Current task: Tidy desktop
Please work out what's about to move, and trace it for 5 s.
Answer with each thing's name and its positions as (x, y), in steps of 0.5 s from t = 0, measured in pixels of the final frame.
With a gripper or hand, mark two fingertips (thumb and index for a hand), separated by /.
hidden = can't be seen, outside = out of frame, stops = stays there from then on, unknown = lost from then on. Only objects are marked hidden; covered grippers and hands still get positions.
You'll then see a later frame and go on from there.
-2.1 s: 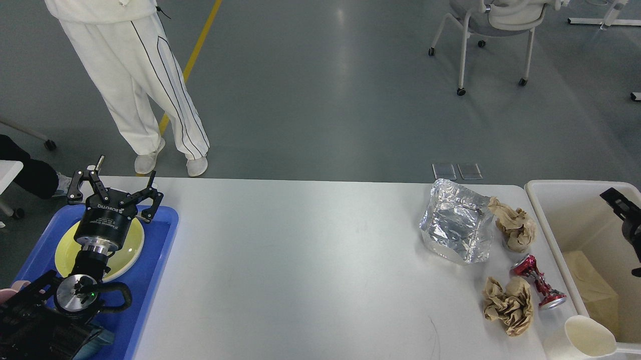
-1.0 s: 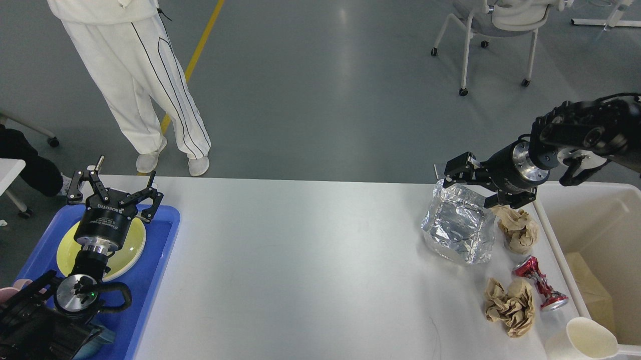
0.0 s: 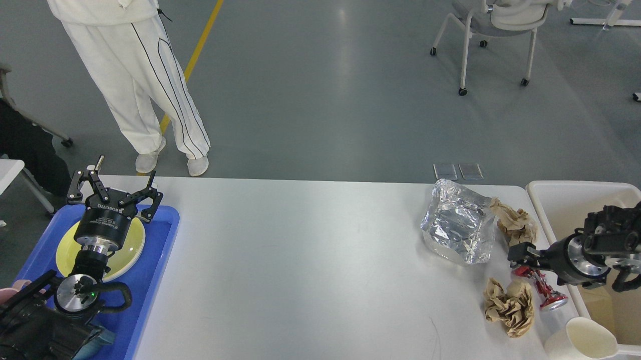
crumpled brown paper ball: (509, 305) (509, 305) (503, 304) (487, 290) (487, 246) (437, 187) (559, 174) (636, 220) (614, 241) hidden hidden
robot's right gripper: (514, 265)/(557, 280) (506, 278)/(548, 292) (489, 302)/(528, 318) (491, 305)/(491, 305) (490, 255)/(490, 255) (442, 204)/(442, 204) (583, 174)/(583, 174) (639, 212)/outside outside (593, 149)/(623, 178) (461, 119)/(490, 143)

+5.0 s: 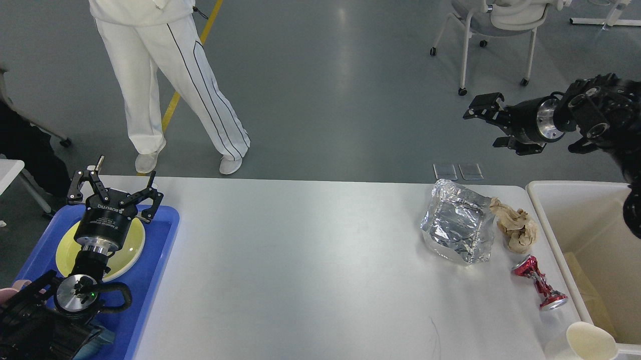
aluminum foil tray: (458, 222) (458, 222) (458, 222) (454, 220) (450, 219) (429, 226) (373, 163) (419, 163) (563, 177) (608, 184) (577, 234)
hand on the left: outside outside (38, 97)/(47, 114) (47, 52)/(50, 65) (56, 8)/(53, 17) (59, 12)/(56, 26) outside outside (17, 7)/(41, 13) outside (66, 6)/(73, 14)
hand on the right: outside outside outside outside outside outside (158, 1)/(148, 5) (118, 35)/(121, 44) outside outside outside
robot's right gripper: (461, 119)/(490, 143) (401, 244)/(441, 258) (466, 230)/(503, 245) (468, 245)/(486, 256) (459, 260)/(459, 260) (452, 264)/(452, 264) (409, 199)/(409, 199) (439, 212)/(439, 212) (594, 211)/(594, 211) (634, 223)/(634, 223) (620, 210)/outside

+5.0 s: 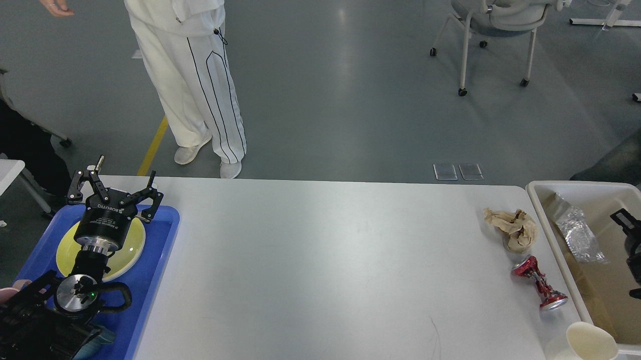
crumpled brown paper ball: (513, 228) (513, 228) (513, 228) (513, 228) (513, 228) (515, 230) (536, 234) (550, 235) (552, 228) (553, 229) hidden
aluminum foil tray: (576, 231) (588, 255) stops
hand on the left: (66, 6)/(73, 14) outside outside outside outside outside outside outside (38, 118)/(53, 120) (58, 124)/(71, 132) (48, 116)/(53, 124)
hand on the right: outside outside outside outside outside outside outside outside outside (105, 17)/(107, 31) (130, 13)/(121, 17)
robot's right gripper: (620, 210)/outside (617, 195)/outside (518, 130)/(546, 154) (377, 127)/(410, 144) (349, 246)/(390, 257) (444, 204)/(483, 214) (504, 208)/(543, 219) (499, 235)/(537, 245) (515, 242)/(515, 242) (517, 236)/(517, 236) (495, 214)/(533, 222)

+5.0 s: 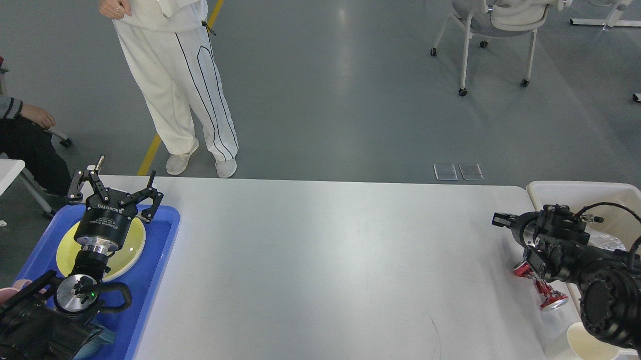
crumpled brown paper ball: hidden (549, 236) (553, 229) (555, 227) (546, 200) (470, 164) (471, 177) (538, 171) (638, 237) (600, 314) hidden
hand on the left: (48, 116)/(53, 124) (48, 116)/(53, 124) (48, 116)/(53, 124) (49, 116)/(54, 124) (49, 116)/(54, 124) (75, 76)/(88, 85) (81, 54)/(96, 62) (79, 64)/(91, 77) (52, 112)/(55, 121) (56, 115)/(59, 124) (42, 118)/(46, 129)
hand on the right: (130, 13)/(121, 17) (155, 19)/(146, 23) (149, 24)/(141, 26) stops
robot's right gripper: (495, 214)/(533, 222) (515, 223)/(556, 227) (536, 243)/(567, 247) (546, 249)/(546, 249) (536, 215)/(536, 215) (460, 161)/(460, 161) (418, 237)/(418, 237) (526, 184)/(526, 184) outside (637, 250)/outside (609, 193)/outside

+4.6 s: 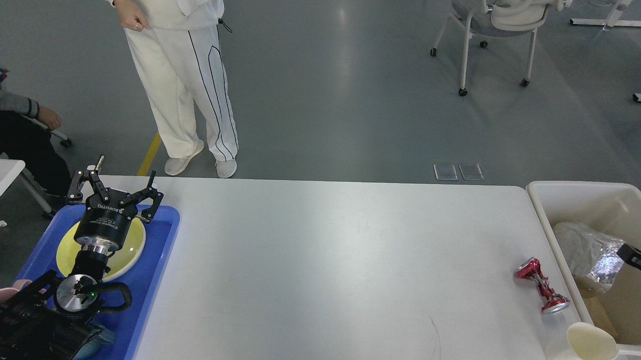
aluminum foil tray: (589, 258) (587, 264) (586, 269) stops
hand on the left: (56, 115)/(59, 124) (37, 119)/(42, 130) (18, 123)/(25, 137) (1, 149)/(4, 153) outside outside outside outside outside outside outside
hand on the right: (149, 27)/(140, 30) (149, 27)/(140, 30) (149, 28)/(140, 31) (149, 28)/(140, 31) (149, 31)/(139, 33) (146, 33)/(137, 35) (144, 32)/(135, 34) (140, 29)/(131, 32) (124, 29)/(115, 32) (109, 29)/(100, 32) (141, 24)/(132, 27)
robot's right gripper: (633, 250)/outside (589, 166)/(627, 188) (493, 137)/(524, 158) (442, 224)/(479, 239) (489, 270)/(530, 287) (571, 296)/(619, 322) (620, 322)/outside (630, 325)/outside (632, 306)/outside (630, 280)/outside (628, 284)/outside

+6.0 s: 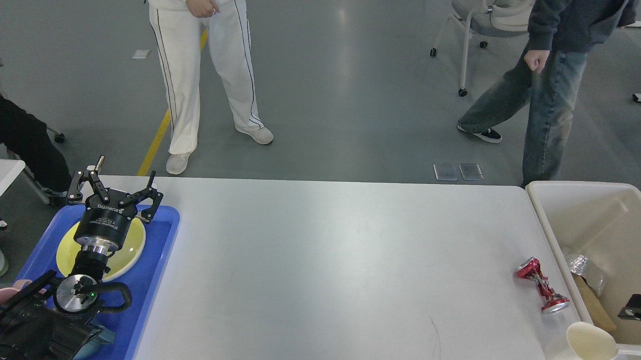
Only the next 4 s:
white paper cup: (582, 345) (582, 345) (582, 345) (582, 345) (582, 345) (578, 345) (564, 318) (527, 255) (479, 206)
robot's right gripper: (621, 316)/outside (622, 320)/outside (609, 337)/outside (596, 351)/outside (583, 357)/outside outside (568, 346)/(568, 346) (528, 255)/(528, 255) (480, 214)/(480, 214)

